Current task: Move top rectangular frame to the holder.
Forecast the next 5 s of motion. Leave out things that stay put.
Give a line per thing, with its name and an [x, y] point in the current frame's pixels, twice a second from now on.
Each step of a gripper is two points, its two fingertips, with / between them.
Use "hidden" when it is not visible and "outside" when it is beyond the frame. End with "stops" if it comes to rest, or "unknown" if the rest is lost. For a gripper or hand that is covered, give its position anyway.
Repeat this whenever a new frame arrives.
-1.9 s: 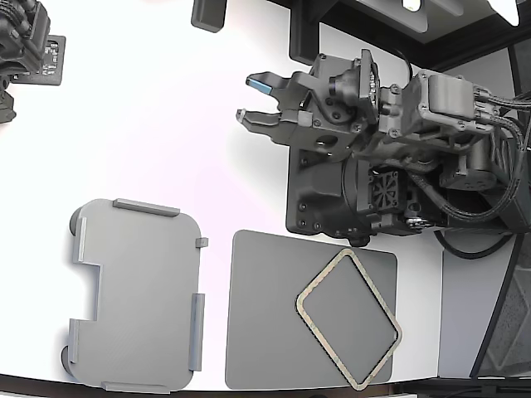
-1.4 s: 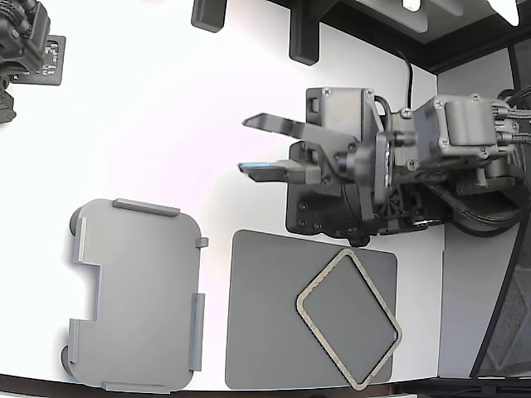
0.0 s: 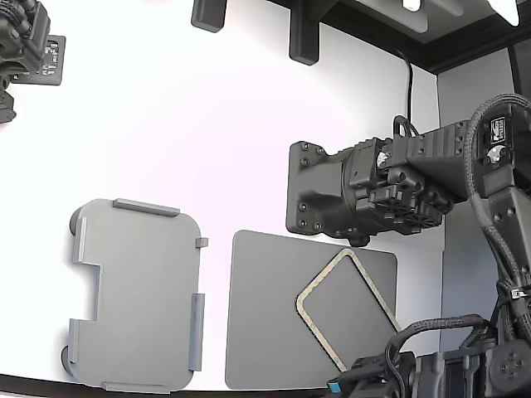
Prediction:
beige rectangular frame: [349, 319] [349, 319] [349, 319] [349, 319] [349, 319] [349, 319] [354, 320] [352, 327] [320, 361] [254, 374] [211, 356]
right gripper: [329, 386]/[325, 396] [343, 396]/[340, 396] [346, 394]/[343, 396] [347, 387]/[344, 394] [347, 380]/[344, 389] [346, 375]/[343, 384] [344, 372]/[342, 378] [338, 378]/[337, 382] [305, 391]/[304, 391] [238, 353]/[236, 356] [195, 301]/[194, 307]

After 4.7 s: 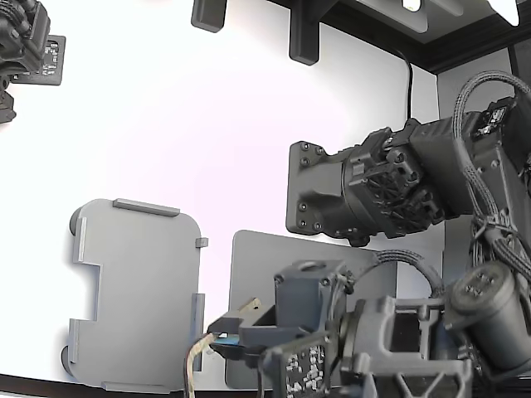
beige rectangular frame: [227, 380] [197, 340] [156, 297] [146, 300] [142, 297] [143, 298] [143, 297] [144, 296] [142, 295] stops
right gripper: [211, 338]/[209, 342] [187, 277]/[186, 283] [173, 216]/[170, 223] [183, 249]/[181, 254] [189, 267]/[187, 271] [188, 269]/[187, 272] [188, 269]/[186, 272] [189, 269]/[187, 272] [187, 268]/[186, 271] [187, 266]/[185, 270] [185, 263]/[180, 268]

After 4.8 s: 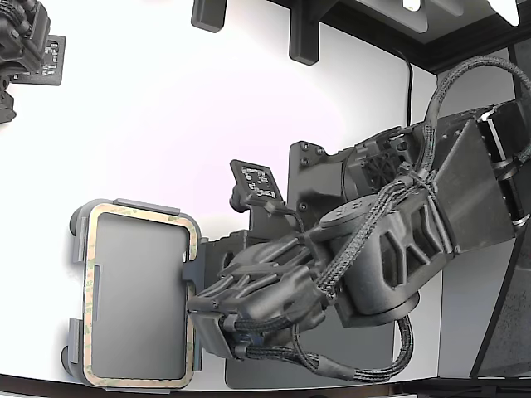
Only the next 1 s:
right gripper: [186, 266]/[183, 271] [184, 260]/[175, 264] [208, 153]/[193, 170]

